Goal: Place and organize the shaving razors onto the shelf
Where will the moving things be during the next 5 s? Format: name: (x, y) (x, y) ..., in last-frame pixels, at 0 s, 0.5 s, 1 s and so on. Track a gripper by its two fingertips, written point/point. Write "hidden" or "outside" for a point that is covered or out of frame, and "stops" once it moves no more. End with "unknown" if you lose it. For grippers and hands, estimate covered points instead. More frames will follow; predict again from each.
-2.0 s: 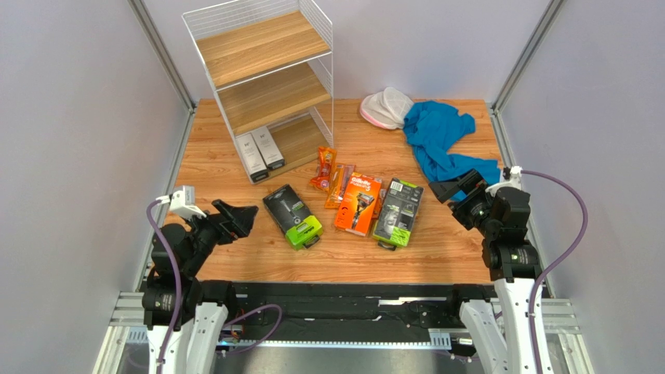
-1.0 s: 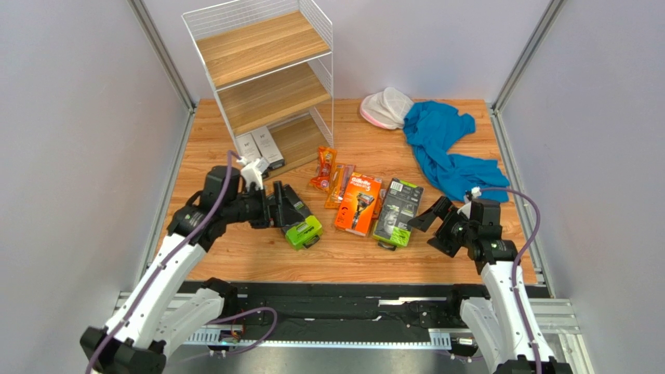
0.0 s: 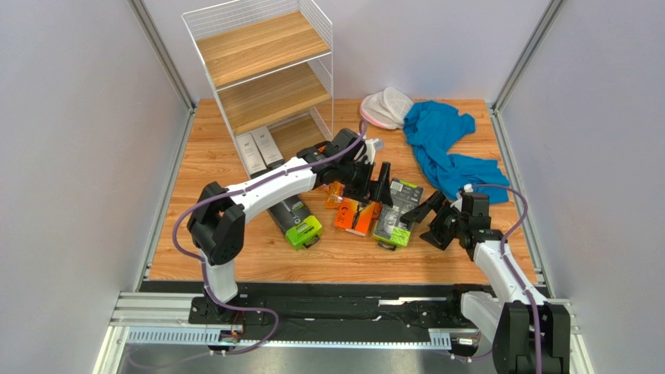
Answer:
black and green razor box: (398, 213) (396, 212) (392, 205) (388, 202) (387, 200) (387, 192) (364, 204) (354, 203) (364, 178) (372, 157) (376, 149)
robot's left gripper: (369, 202)/(392, 205) (372, 211)/(395, 212) (375, 209)/(397, 208) (370, 209)/(392, 207) (362, 203)/(384, 201) (340, 201)/(359, 202) (344, 203)/(361, 204) (347, 203)/(356, 203) (356, 181)/(365, 180) (367, 157)/(372, 150) (370, 151)/(374, 144)
robot's right gripper: (404, 216)/(419, 234) (400, 214)/(414, 233) (394, 200)/(404, 217) (394, 197)/(397, 205) (393, 196)/(397, 204) (395, 192)/(398, 196) (369, 203)/(371, 203) (359, 204)/(363, 203) (380, 194)/(389, 200) (394, 188)/(396, 198) (392, 181)/(392, 189)

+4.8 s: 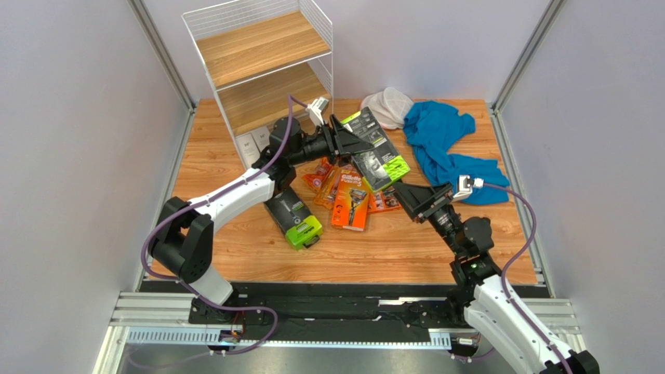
black and green razor box: (375, 150) (376, 149) (377, 149) (375, 149) (368, 156) (351, 170) (319, 180) (301, 185) (302, 185) (302, 186) (306, 189)
robot's left gripper: (370, 153)/(374, 146) (369, 148)/(372, 141) (372, 151)/(375, 144) (372, 153)/(375, 145) (363, 159)/(368, 152) (331, 173)/(348, 168) (283, 189)/(303, 186) (287, 194)/(308, 189) (294, 185)/(316, 175) (296, 192)/(315, 184) (303, 195)/(314, 190)
robot's right gripper: (393, 183)/(394, 192) (385, 180)/(385, 186) (388, 180)/(388, 184) (383, 179)/(383, 183) (377, 186)/(378, 189) (371, 197)/(373, 200) (382, 180)/(383, 180) (373, 177)/(378, 180) (374, 181)/(381, 184) (375, 183)/(382, 185) (374, 187)/(380, 189)

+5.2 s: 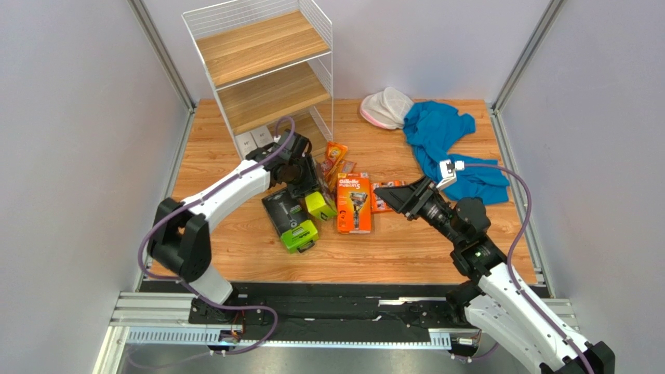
black and green razor box: (309, 191) (331, 147) (344, 138) (348, 141) (344, 144) (341, 148) (340, 149) (336, 149) (344, 168) (340, 175) (345, 164)
robot's left gripper: (311, 194)/(322, 189) (322, 152)/(332, 147) (340, 152)/(349, 148) (343, 158)/(351, 154) (338, 158)/(345, 154) (336, 164)/(342, 161) (336, 164)/(342, 161) (334, 166)/(340, 163) (341, 182)/(347, 180) (333, 188)/(340, 187) (338, 176)/(346, 174)
robot's right gripper: (375, 190)/(381, 194) (371, 187)/(370, 194) (359, 182)/(352, 189) (355, 177)/(349, 183) (352, 179)/(348, 182) (353, 183)/(347, 187) (354, 183)/(348, 187) (352, 180)/(346, 186) (355, 167)/(347, 174) (356, 168)/(348, 175) (361, 169)/(353, 176)

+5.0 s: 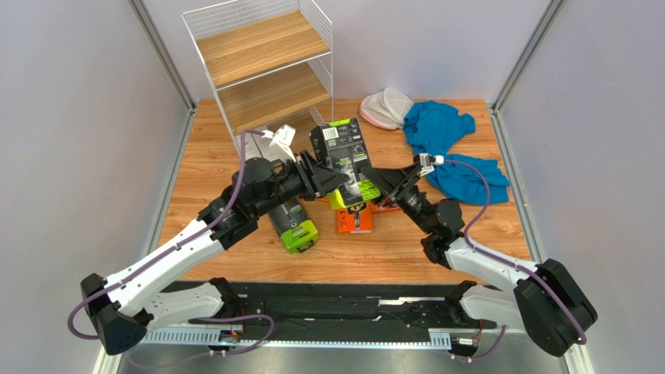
black and green razor box: (345, 163) (346, 138) (352, 126) (358, 119) (366, 112) (371, 113) (374, 116) (372, 124) (361, 137) (332, 120) (290, 75)
robot's left gripper: (338, 175)/(346, 173) (342, 150)/(350, 147) (350, 141)/(357, 138) (353, 132)/(361, 129) (361, 132)/(369, 130) (364, 128)/(372, 127) (367, 130)/(375, 128) (355, 131)/(371, 129) (281, 173)/(308, 170) (257, 232)/(284, 227) (265, 244)/(289, 239)
robot's right gripper: (362, 169)/(354, 176) (367, 165)/(358, 172) (375, 163)/(364, 168) (375, 158)/(365, 168) (381, 153)/(372, 162) (385, 142)/(378, 150) (379, 138)/(372, 142) (380, 145)/(374, 148) (373, 158)/(374, 164) (347, 138)/(350, 143) (297, 92)/(302, 98)

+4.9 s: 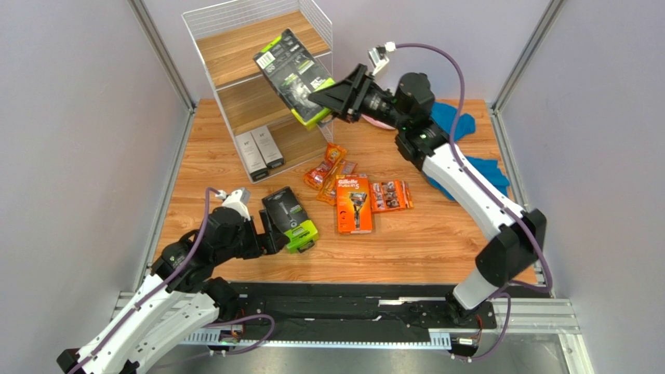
black and green razor box: (295, 79) (264, 55) (250, 48) (248, 54) (249, 56) (250, 55) (250, 54) (250, 53) stops
robot's left gripper: (263, 243)/(288, 239) (267, 252)/(290, 248) (268, 255)/(290, 250) (268, 256)/(290, 251) (261, 199)/(286, 199) (279, 114)/(281, 114) (284, 90)/(284, 90) (277, 84)/(277, 84) (267, 76)/(267, 76) (269, 128)/(278, 127) (270, 214)/(285, 204)
robot's right gripper: (310, 96)/(315, 102) (271, 73)/(277, 81) (264, 61)/(269, 72) (261, 60)/(266, 72) (261, 59)/(268, 75) (263, 59)/(270, 75) (265, 60)/(270, 76) (263, 62)/(270, 82) (271, 69)/(280, 88) (293, 138)/(310, 151) (318, 231)/(337, 241)

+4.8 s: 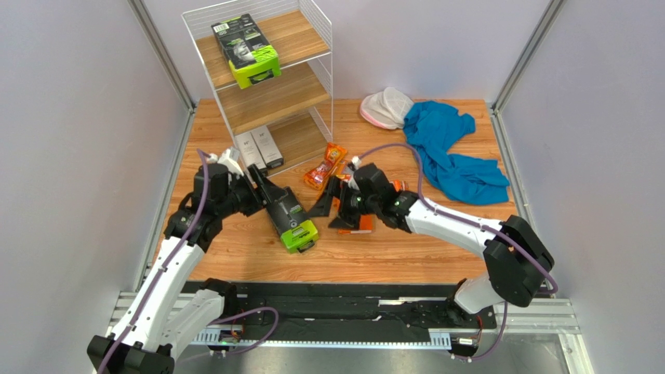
robot's left gripper: (271, 199)/(285, 191) (271, 223)/(285, 211) (272, 230)/(286, 218) (272, 231)/(286, 219) (273, 236)/(287, 224) (280, 248)/(291, 233) (279, 236)/(283, 221) (267, 243)/(274, 226) (273, 241)/(278, 224) (274, 230)/(276, 214) (280, 231)/(280, 213)
robot's right gripper: (308, 214)/(328, 224) (309, 233)/(322, 240) (308, 239)/(317, 245) (306, 243)/(314, 248) (304, 242)/(304, 242) (305, 236)/(305, 236) (303, 234)/(303, 234) (299, 227)/(299, 227) (298, 226)/(298, 226) (290, 223)/(290, 223) (288, 226)/(288, 226)

